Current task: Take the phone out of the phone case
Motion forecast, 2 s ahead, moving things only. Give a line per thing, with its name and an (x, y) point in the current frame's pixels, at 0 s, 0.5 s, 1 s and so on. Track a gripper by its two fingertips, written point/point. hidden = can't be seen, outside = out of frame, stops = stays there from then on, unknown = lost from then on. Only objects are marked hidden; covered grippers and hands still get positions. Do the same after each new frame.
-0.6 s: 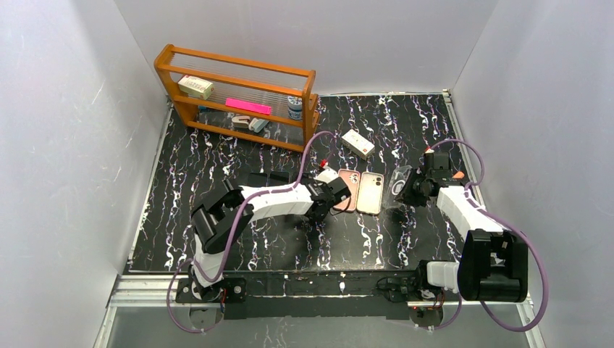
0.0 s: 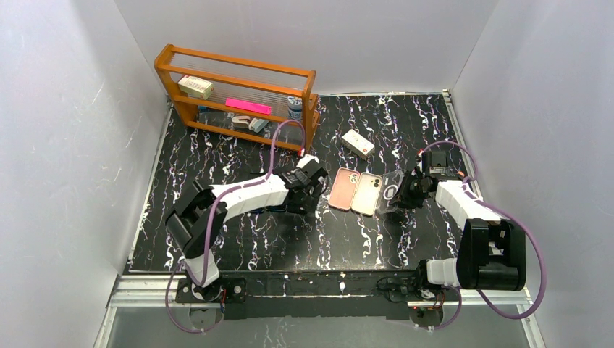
robot's left gripper: (280, 197)/(305, 205) (262, 182)/(290, 181) (223, 172)/(251, 164) (179, 170)/(211, 156) (160, 184)/(191, 166)
robot's right gripper: (390, 203)/(392, 204) (385, 201)/(396, 207) (387, 198)/(408, 210) (428, 148)/(456, 161) (443, 166)/(474, 180)

